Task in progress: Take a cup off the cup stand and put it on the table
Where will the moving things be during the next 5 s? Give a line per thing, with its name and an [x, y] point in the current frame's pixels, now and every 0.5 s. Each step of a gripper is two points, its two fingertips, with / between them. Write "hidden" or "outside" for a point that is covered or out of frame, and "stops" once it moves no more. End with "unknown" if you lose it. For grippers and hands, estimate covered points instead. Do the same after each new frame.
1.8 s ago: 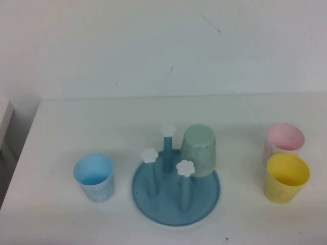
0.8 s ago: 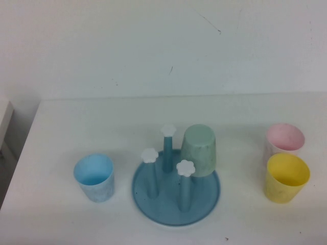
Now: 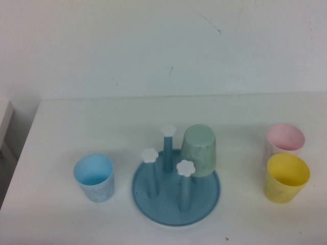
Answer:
green cup: [199, 151] [199, 151] [199, 151] [199, 151] [199, 151] [199, 151] [199, 151] [199, 151] [199, 151] [199, 151] [200, 125]
robot's left gripper: outside outside outside outside outside [11, 196]/[11, 196] [12, 191]/[12, 191] [13, 191]/[13, 191] [14, 191]/[14, 191] [14, 191]/[14, 191] [22, 188]/[22, 188]
robot's right gripper: outside outside outside outside outside [324, 129]/[324, 129] [226, 129]/[227, 128] [191, 137]/[206, 116] [187, 144]/[201, 124] [189, 151]/[202, 130] [193, 130]/[204, 112]

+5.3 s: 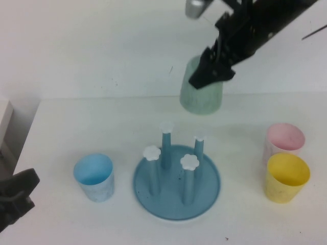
green cup: [201, 86] [143, 59] [106, 110] [74, 126] [57, 145] [64, 171] [70, 200] [81, 207] [93, 208] [104, 210] [105, 210]
robot's left gripper: [35, 176]/[35, 176] [53, 141]/[54, 140] [45, 145]/[62, 131] [53, 139]/[58, 134] [62, 139]/[64, 138] [77, 157]/[78, 157] [81, 207]/[82, 207] [101, 219]/[102, 220] [120, 219]/[120, 219] [116, 208]/[131, 216] [112, 161]/[113, 162]
robot's right gripper: [195, 83]/[209, 64] [143, 44]/[158, 37] [113, 91]/[122, 92] [65, 122]/[74, 118] [62, 124]/[71, 119] [113, 55]/[118, 61] [227, 77]/[227, 77] [326, 110]/outside outside outside outside

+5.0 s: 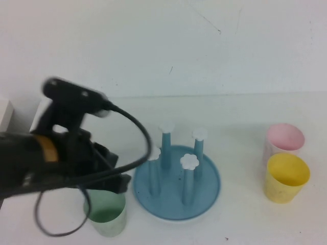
robot's left gripper: [112, 161]/[113, 162] [70, 158]/[71, 158] [68, 159]/[69, 159] [69, 167]/[69, 167] [4, 209]/[4, 209] outside outside stops

